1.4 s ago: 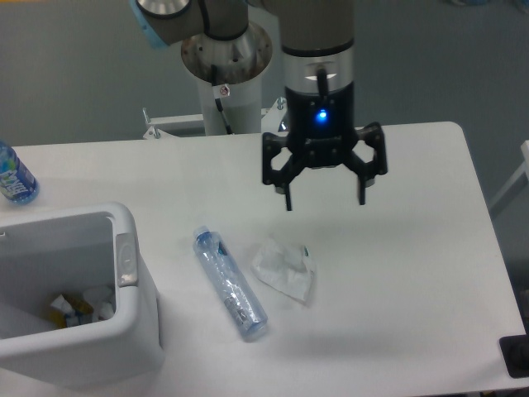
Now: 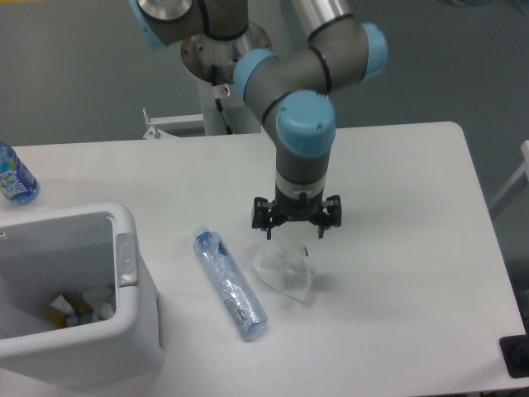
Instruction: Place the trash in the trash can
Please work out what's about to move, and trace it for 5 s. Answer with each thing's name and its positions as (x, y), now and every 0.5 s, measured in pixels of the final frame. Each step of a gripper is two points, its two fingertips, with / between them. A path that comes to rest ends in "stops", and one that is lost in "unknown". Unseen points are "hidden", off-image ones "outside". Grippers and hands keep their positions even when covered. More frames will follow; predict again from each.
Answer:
crumpled white plastic wrapper: (284, 270) (284, 270) (284, 270) (275, 267) (291, 265) (296, 272) (146, 256) (56, 287) (64, 293) (72, 299) (77, 302)
gripper: (318, 235)/(270, 236) (308, 244)/(264, 244) (308, 244)/(271, 244) (293, 241)/(290, 241) (316, 235)/(313, 235) (317, 240)/(313, 241) (193, 220)/(189, 220) (94, 224)/(39, 211) (145, 228)/(72, 216) (269, 270)/(214, 277) (291, 294)/(246, 309)

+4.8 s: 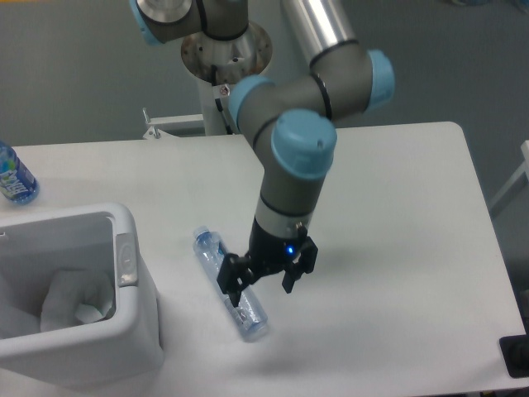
clear plastic bottle: (231, 284) (231, 284) (231, 284) (231, 284) (232, 282) (234, 280) (234, 281) (258, 291) (290, 296) (232, 275) (154, 288)
gripper: (285, 289)/(237, 301) (291, 305)/(248, 320) (282, 314)/(239, 328) (279, 316)/(236, 330) (275, 318)/(240, 330) (273, 318)/(242, 329) (272, 319)/(244, 328) (283, 325)/(251, 333) (360, 331)/(317, 345) (297, 298)/(242, 308) (161, 285)/(97, 287)

